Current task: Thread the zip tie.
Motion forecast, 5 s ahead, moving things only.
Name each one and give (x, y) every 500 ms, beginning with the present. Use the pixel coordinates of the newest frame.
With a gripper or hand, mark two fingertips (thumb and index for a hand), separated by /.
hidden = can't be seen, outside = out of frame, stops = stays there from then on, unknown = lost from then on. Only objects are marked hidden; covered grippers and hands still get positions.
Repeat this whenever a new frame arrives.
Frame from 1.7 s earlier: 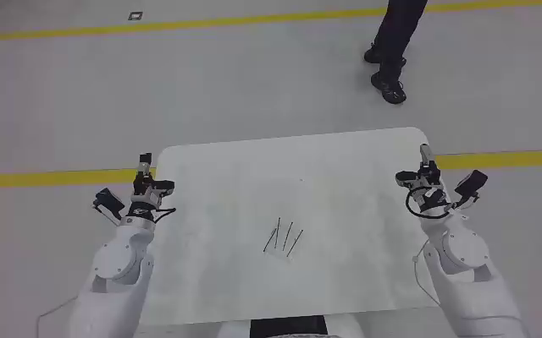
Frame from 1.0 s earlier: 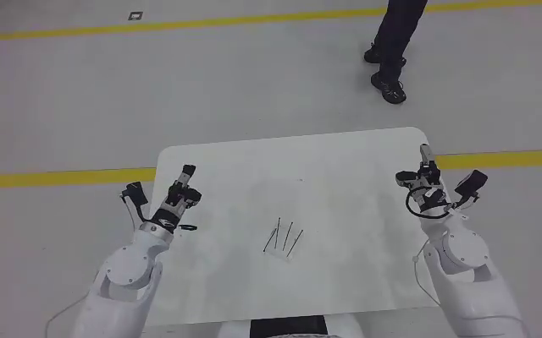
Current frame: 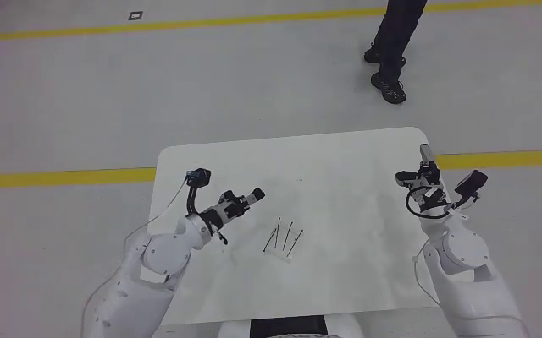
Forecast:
robot's left gripper: (233, 198)/(262, 192) (240, 207)/(274, 207) (240, 207)/(274, 207) (250, 217)/(287, 223) (257, 223)/(294, 233) (259, 224)/(298, 237) (262, 226)/(301, 242) (264, 228)/(302, 244) (266, 231)/(304, 248) (261, 227)/(303, 244) (261, 227)/(303, 244)

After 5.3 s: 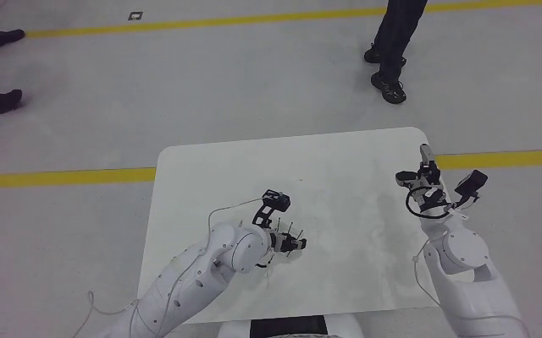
robot's left gripper: (264, 226)/(306, 244) (265, 226)/(306, 245) (266, 226)/(307, 246) (267, 226)/(305, 247) (279, 230)/(293, 238) (282, 231)/(292, 236) (283, 232)/(292, 237) stops

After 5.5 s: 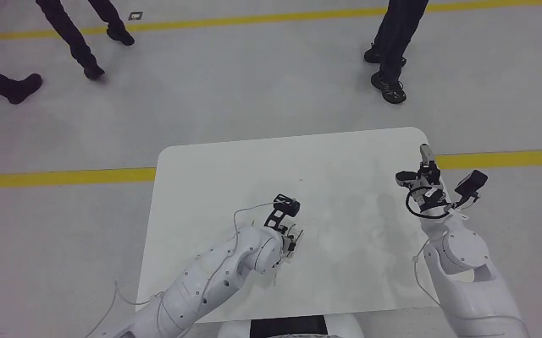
robot's left gripper: (283, 234)/(291, 238) (286, 236)/(289, 238) (287, 238)/(287, 239) (280, 238)/(281, 238) (280, 238)/(281, 238) (271, 231)/(272, 231) (269, 235)/(270, 235) (265, 227)/(265, 227) stops
robot's right gripper: (426, 143)/(402, 173) (426, 143)/(402, 173) (426, 143)/(402, 173) (426, 143)/(402, 173) (426, 143)/(402, 173) (426, 143)/(402, 173) (426, 143)/(402, 173) (426, 143)/(402, 173) (426, 143)/(402, 173) (381, 150)/(376, 174) (339, 171)/(350, 188)

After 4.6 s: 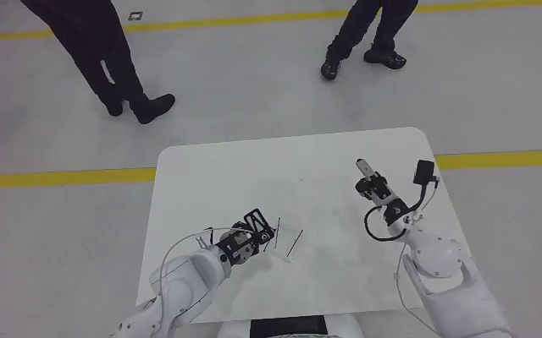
robot's right gripper: (359, 160)/(362, 181) (339, 171)/(350, 188) (300, 194)/(317, 215) (293, 203)/(306, 228) (289, 213)/(298, 247) (287, 213)/(293, 246) (281, 217)/(289, 249) (274, 230)/(278, 242) (275, 231)/(277, 236) (276, 231)/(276, 232) (275, 231)/(276, 232)

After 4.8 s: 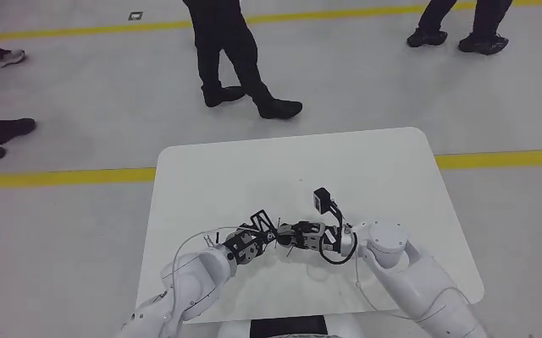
black zip tie: (277, 235) (279, 232) (285, 227) (289, 226) (294, 229) (296, 232) (293, 237) (288, 244) (282, 248) (277, 249) (273, 243)
human hand on the left: outside outside outside outside outside outside outside (23, 8)/(30, 19) (30, 7)/(37, 17) (38, 6)/(45, 16) (41, 4)/(47, 13)
robot's left gripper: (265, 227)/(266, 227) (263, 223)/(268, 231) (248, 207)/(276, 252) (244, 206)/(277, 249) (248, 210)/(279, 252) (249, 213)/(275, 237) (249, 216)/(268, 227) (251, 222)/(258, 220) (262, 240)/(256, 224) (265, 244)/(256, 224) (267, 249)/(258, 228)
robot's right gripper: (275, 232)/(276, 232) (277, 230)/(277, 230) (284, 228)/(285, 229) (292, 227)/(292, 227) (294, 231)/(294, 231) (305, 238)/(304, 238) (302, 243)/(302, 243) (303, 250)/(303, 250) (293, 255)/(293, 255) (285, 252)/(285, 253) (281, 245)/(281, 246)

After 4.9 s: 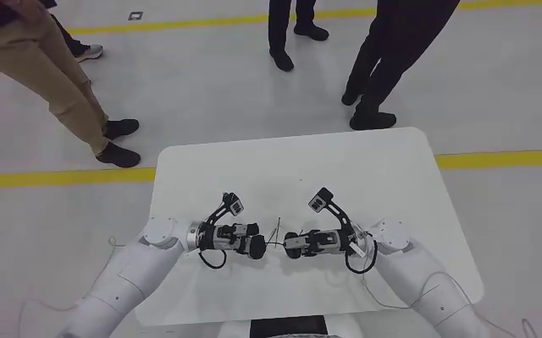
black zip tie: (274, 243) (270, 241) (267, 239) (267, 242) (267, 243) (267, 244) (267, 245) (267, 246) (268, 246) (267, 246) (262, 242)
human hand on the left: (41, 4)/(47, 14) (42, 4)/(48, 13) (43, 3)/(49, 12) (45, 2)/(50, 10) (53, 2)/(59, 11) (75, 14)/(83, 23) (101, 27)/(111, 38) (118, 35)/(129, 47) (120, 36)/(132, 50) stops
robot's left gripper: (265, 249)/(256, 228) (269, 254)/(257, 232) (271, 254)/(260, 231) (273, 253)/(264, 234) (273, 248)/(269, 237) (274, 247)/(272, 241) (274, 246)/(273, 243) stops

